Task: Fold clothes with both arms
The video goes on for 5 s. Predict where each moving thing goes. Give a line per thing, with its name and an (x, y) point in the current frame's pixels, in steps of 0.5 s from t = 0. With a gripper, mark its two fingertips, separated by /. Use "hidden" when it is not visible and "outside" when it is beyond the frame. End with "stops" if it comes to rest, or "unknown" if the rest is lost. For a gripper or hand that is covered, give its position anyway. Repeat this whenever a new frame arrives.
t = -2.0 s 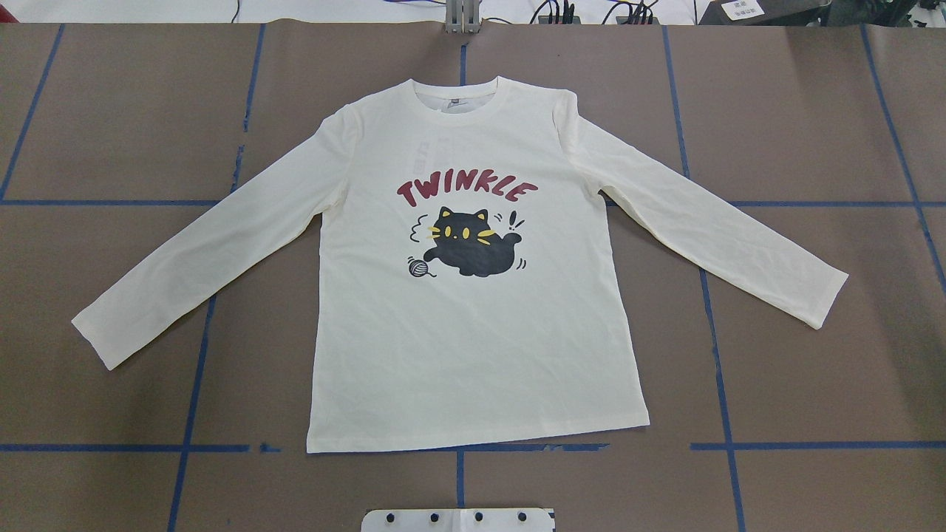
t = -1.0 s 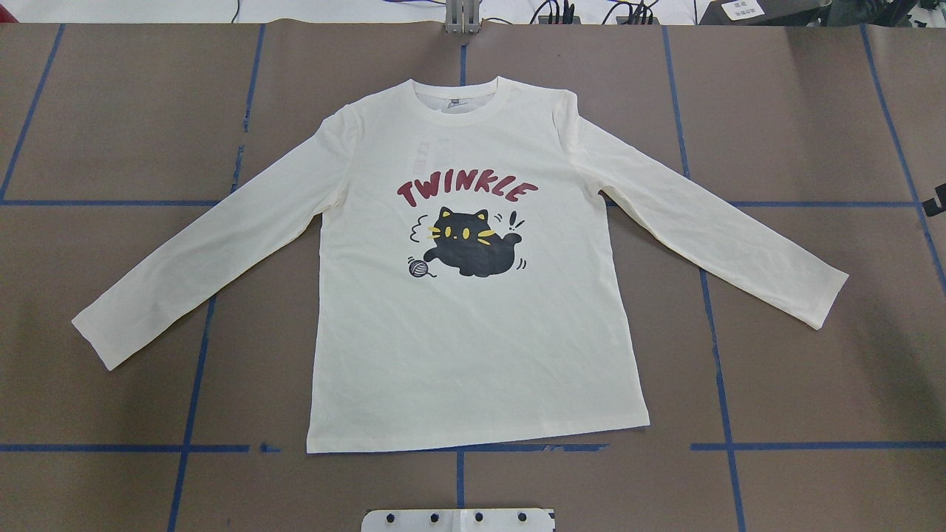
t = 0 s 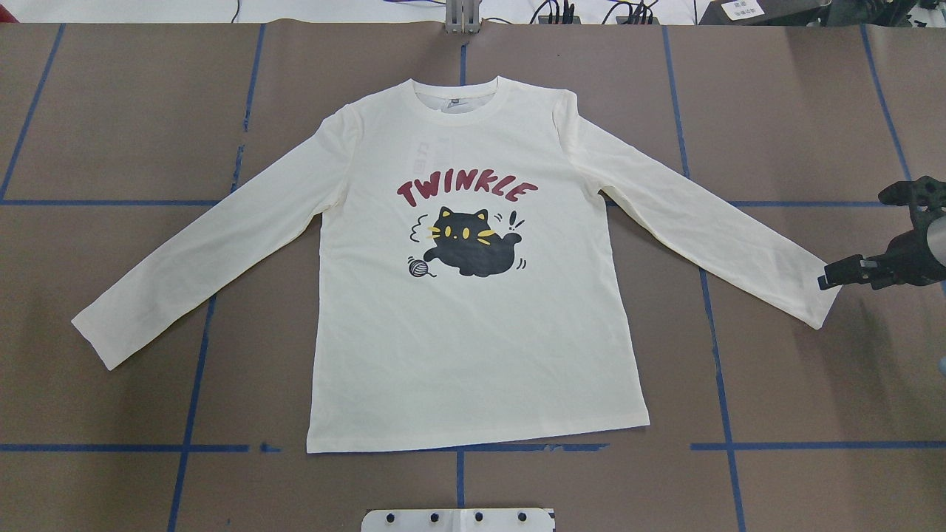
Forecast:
white long-sleeve cat shirt: (463, 269) (463, 269) (463, 269) (463, 269) (463, 269) (461, 268) (455, 267) (445, 267) (436, 267) stops
robot's right gripper: (822, 284)/(871, 284) (812, 288)/(861, 286) (807, 295)/(855, 293) (810, 298)/(851, 296) (822, 297)/(827, 297) (797, 275)/(798, 275) (721, 209)/(722, 209) (594, 111)/(595, 111) (428, 86)/(429, 86) (369, 162)/(370, 162) (339, 169)/(340, 169)

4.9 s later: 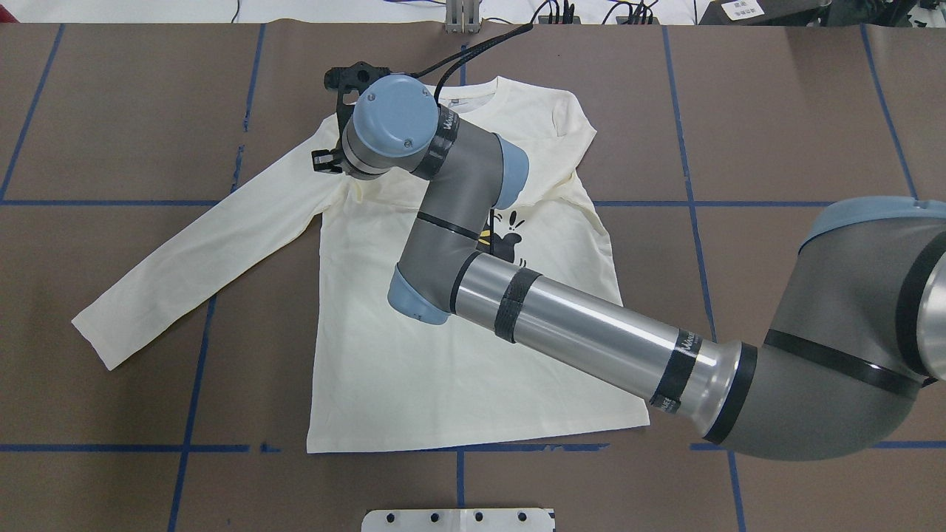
robot's left gripper: outside outside outside outside (4, 270)/(61, 251) (68, 326)/(122, 300) (72, 347)/(126, 320) (59, 353)/(114, 327) (62, 356)/(116, 331) (78, 351)/(113, 335) (104, 341)/(105, 341)
robot's right gripper: (346, 170)/(347, 170) (306, 160)/(324, 159) (288, 158)/(346, 161) (398, 155)/(457, 161) (580, 162)/(639, 157) (671, 190)/(729, 180) (679, 195)/(738, 186) stops

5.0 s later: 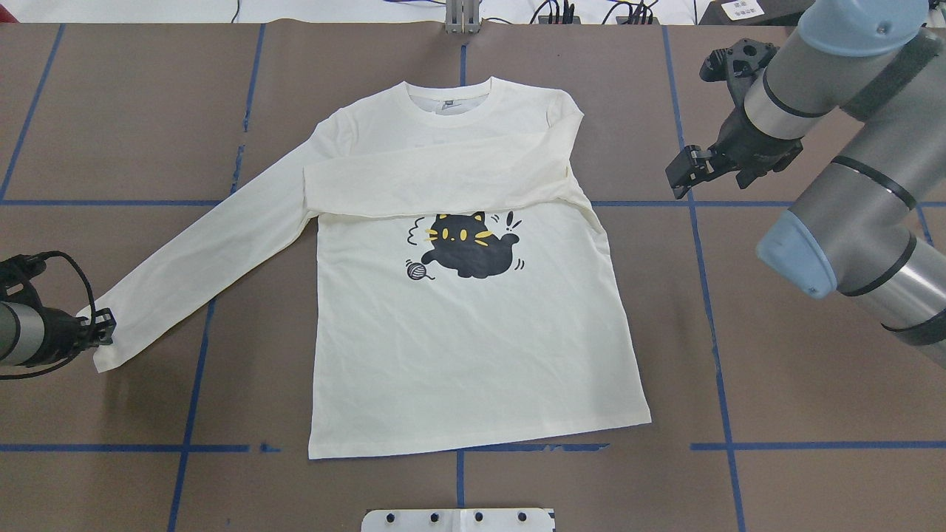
white long-sleeve cat shirt: (433, 276) (441, 274) (449, 271) (457, 269) (463, 271) stops
robot's left gripper: (104, 341)/(106, 340) (126, 326)/(127, 326) (176, 212)/(177, 212) (309, 105)/(310, 105) (424, 73)/(425, 72) (464, 91)/(465, 91) (432, 83)/(433, 82) (477, 80)/(478, 79) (525, 108)/(537, 99) (494, 123)/(541, 96) (412, 162)/(465, 143)
robot's right gripper: (677, 194)/(735, 184) (684, 197)/(743, 188) (733, 219)/(793, 211) (780, 224)/(842, 218) (790, 221)/(853, 217) (790, 220)/(852, 216) (787, 218)/(850, 214) (787, 218)/(849, 214) (787, 220)/(848, 216) (781, 219)/(842, 216) (725, 230)/(783, 235)

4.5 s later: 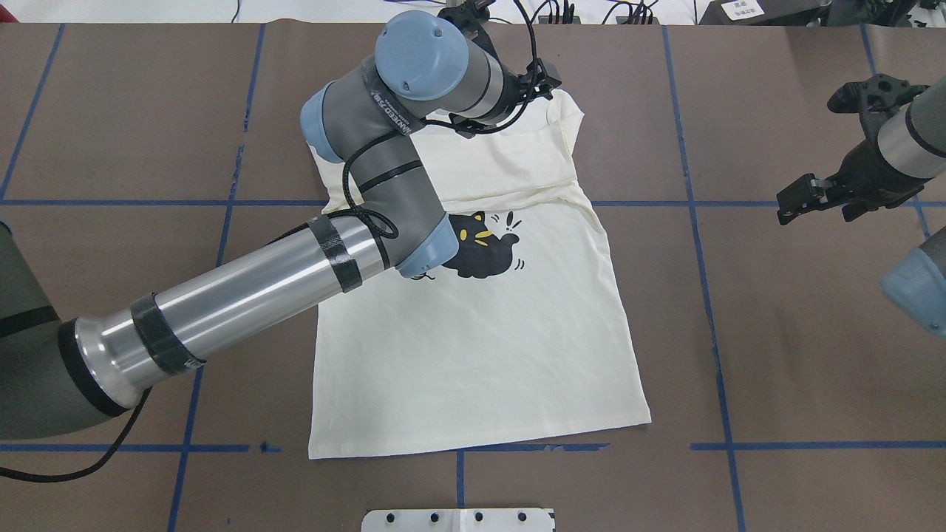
robot's left gripper: (494, 123)/(541, 96) (412, 162)/(465, 143) (311, 204)/(371, 197) (292, 217)/(355, 211) stops
robot's right gripper: (781, 219)/(842, 216) (725, 230)/(783, 235) (649, 299)/(707, 308) (604, 377)/(661, 386) (608, 391)/(665, 398) (617, 395)/(672, 402) (616, 400)/(668, 406) (614, 411)/(663, 416) (622, 416)/(652, 419) stops

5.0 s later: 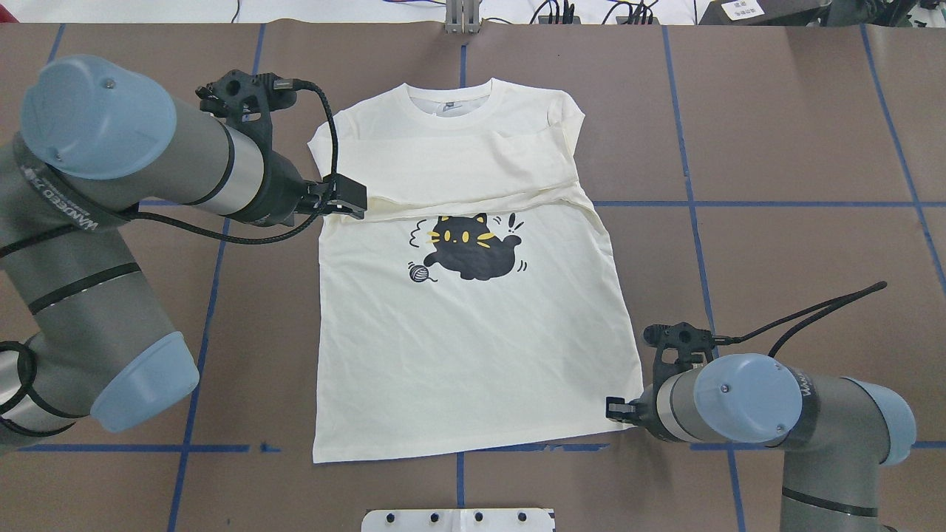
robot's left gripper: (295, 217)/(358, 210) (295, 216)/(359, 210) (296, 216)/(359, 210) (296, 218)/(359, 212) (310, 288)/(371, 275) (323, 416)/(381, 392) (307, 458)/(365, 434) (302, 455)/(358, 431) (305, 449)/(352, 430) stops
robot's right gripper: (621, 416)/(645, 419) (623, 416)/(642, 418) (622, 415)/(641, 417) (630, 415)/(632, 416) (628, 407)/(630, 407) (622, 400)/(624, 401) (618, 398)/(620, 398) stops

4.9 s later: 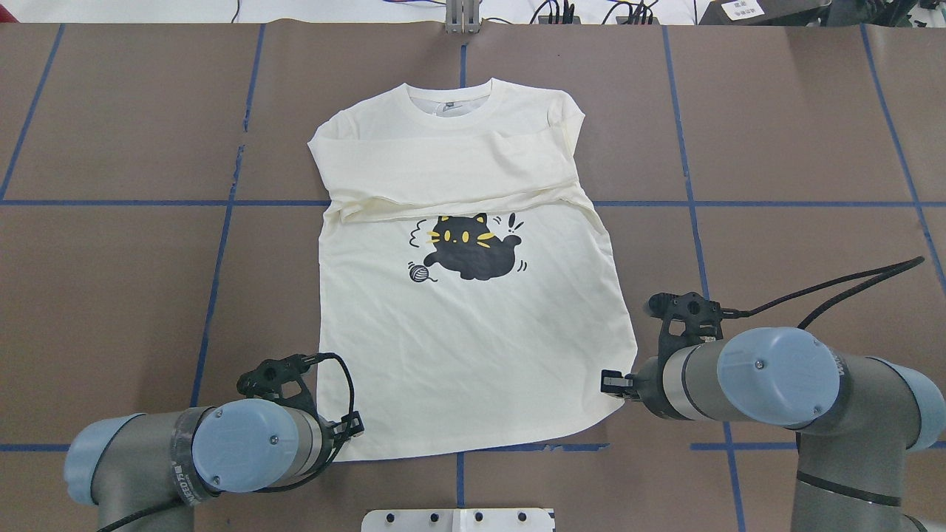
white long-sleeve cat shirt: (467, 275) (467, 275) (466, 275) (466, 275) (462, 314) (460, 350) (459, 343) (458, 288) (456, 255) (452, 245) (457, 240)
robot's left gripper: (309, 448)/(347, 433) (321, 445)/(340, 437) (324, 445)/(338, 439) (327, 443)/(329, 442) (312, 472)/(315, 471) (295, 514)/(298, 514) (299, 466)/(302, 465) (287, 328)/(290, 328) (283, 252)/(286, 252) (283, 189)/(285, 189) (301, 176)/(303, 176)
robot's right gripper: (620, 391)/(621, 392) (620, 391)/(622, 391) (621, 390)/(623, 390) (620, 394)/(622, 395) (632, 437)/(634, 438) (644, 512)/(646, 513) (634, 438)/(636, 439) (609, 294)/(611, 295) (606, 198)/(607, 199) (592, 151)/(593, 152) (588, 148)/(589, 149)

